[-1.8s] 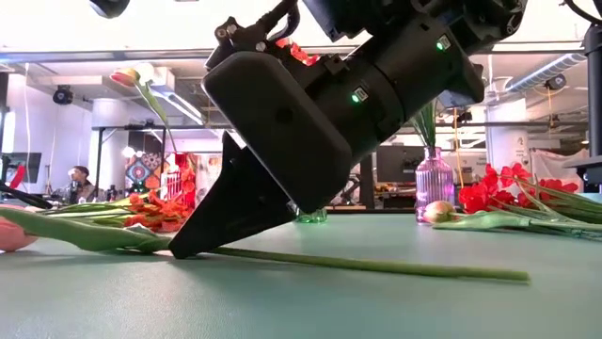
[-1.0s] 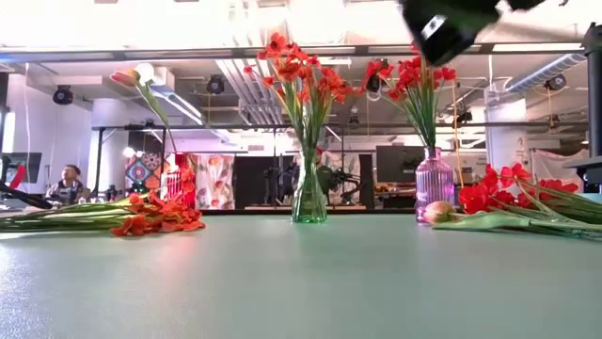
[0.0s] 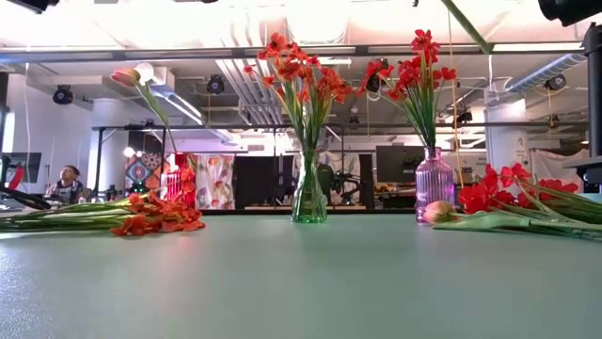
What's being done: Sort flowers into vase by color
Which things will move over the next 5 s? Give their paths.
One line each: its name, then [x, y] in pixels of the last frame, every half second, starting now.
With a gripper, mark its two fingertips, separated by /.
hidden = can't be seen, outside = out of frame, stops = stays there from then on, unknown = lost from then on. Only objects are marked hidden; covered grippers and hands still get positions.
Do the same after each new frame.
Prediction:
pink tulip with green stem: [465, 23] [459, 24] [456, 24] hidden [202, 42] [187, 55] [186, 68] [188, 77] [187, 94] [187, 119] [182, 113]
robot's left gripper: outside outside outside outside outside [201, 42]/[201, 42] [197, 55]/[197, 55] [202, 63]/[202, 63] [204, 69]/[205, 69] [198, 74]/[203, 74] [179, 64]/[186, 63]

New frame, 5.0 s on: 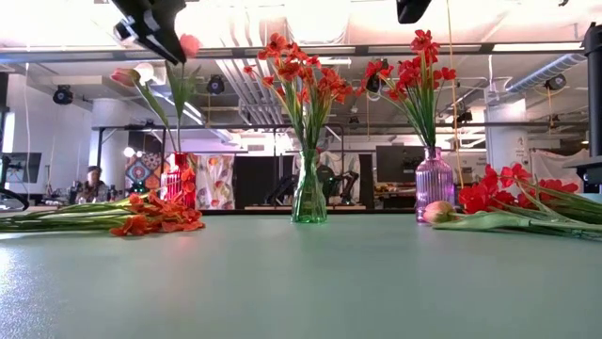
robot's left gripper: [179, 64]/[186, 63] [176, 48]/[185, 44] outside outside outside outside outside [37, 25]/outside outside [27, 203]/[20, 204] [31, 202]/[24, 202]
robot's right gripper: outside outside outside [455, 10]/[443, 50] [495, 47]/[483, 82] [531, 98]/[524, 120] [543, 118]/[543, 134] [543, 117]/[542, 133] [508, 103]/[508, 121] outside outside

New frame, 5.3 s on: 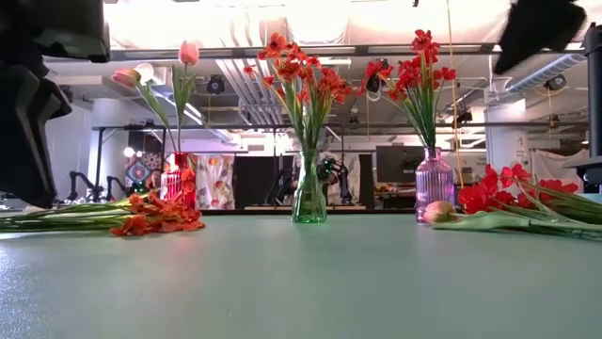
robot's left gripper: [43, 198]/[38, 198] [46, 196]/[41, 196] [51, 194]/[46, 194] [57, 187]/[52, 185] [71, 188]/[66, 186] [95, 179]/[92, 178] [98, 177]/[95, 175] [98, 177]/[96, 175] [98, 177]/[96, 175] [99, 176]/[96, 174] [102, 173]/[100, 171]
robot's right gripper: [503, 50]/[498, 73] [516, 78]/[512, 96] [516, 78]/[512, 96] [522, 80]/[525, 102] outside/[403, 31] [519, 127]/[523, 137] [524, 181]/[530, 179] [520, 184]/[526, 182] stops

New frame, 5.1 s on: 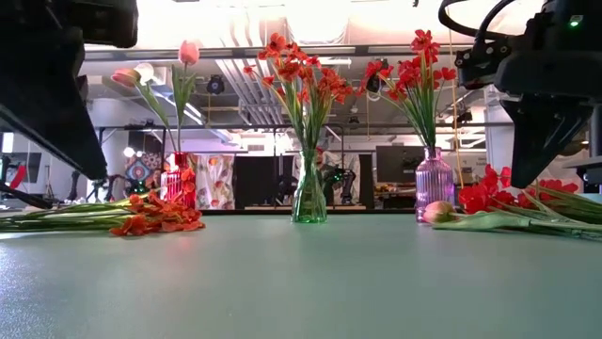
bunch of orange flowers: [105, 217] [103, 217] [102, 217] [100, 217] [110, 214] [157, 154] [163, 60] [219, 43] [254, 48] [271, 52] [282, 55]
robot's left gripper: [98, 171]/[98, 167] [53, 145]/[55, 147] [57, 191]/[58, 206] [52, 219]/[52, 234] [59, 228]/[60, 234] [114, 181]/[114, 181] outside outside outside outside outside
robot's right gripper: [518, 187]/[524, 184] [518, 187]/[523, 184] [516, 187]/[520, 184] [515, 186]/[519, 184] [516, 186]/[518, 184] [517, 187]/[518, 183] [531, 163]/[503, 173] outside outside outside outside

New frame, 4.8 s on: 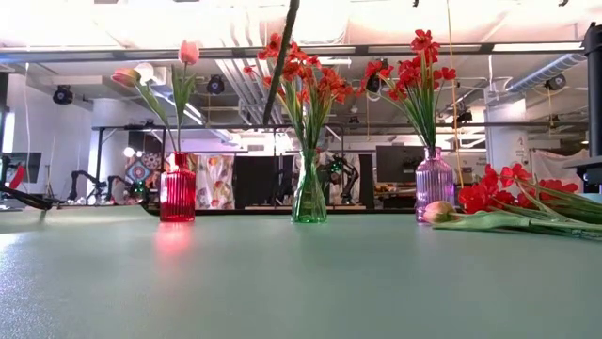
bunch of orange flowers: [282, 55] [286, 56] [347, 45] [320, 45] [261, 23] hidden hidden hidden [351, 26] [341, 38] [340, 42]
robot's left gripper: outside outside outside [182, 7]/outside [62, 86]/[54, 78] outside [13, 45]/outside outside [10, 36]/outside [254, 68]/[260, 67] [292, 89]/[296, 84]

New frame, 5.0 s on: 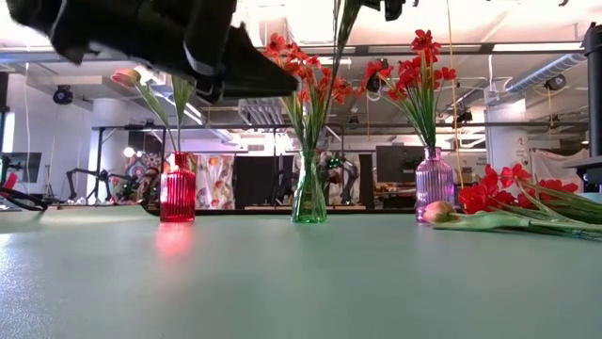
bunch of orange flowers: [340, 41] [339, 43] [334, 43] [334, 45] [336, 47] [336, 47] [336, 48] [333, 50] [328, 54] [318, 63] [314, 71]
robot's left gripper: [293, 90]/[298, 85] [277, 93]/[284, 90] [288, 124]/[303, 120] [287, 149]/[308, 146] [298, 160]/[320, 158] [299, 159]/[321, 157] [306, 159]/[327, 158] [307, 163]/[325, 163] [306, 179]/[322, 179] stops
robot's right gripper: outside outside outside outside outside [328, 5]/[329, 5] [330, 3]/[330, 3] [330, 1]/[330, 1] [322, 10]/[322, 10] [307, 22]/[307, 22] [302, 29]/[302, 29]

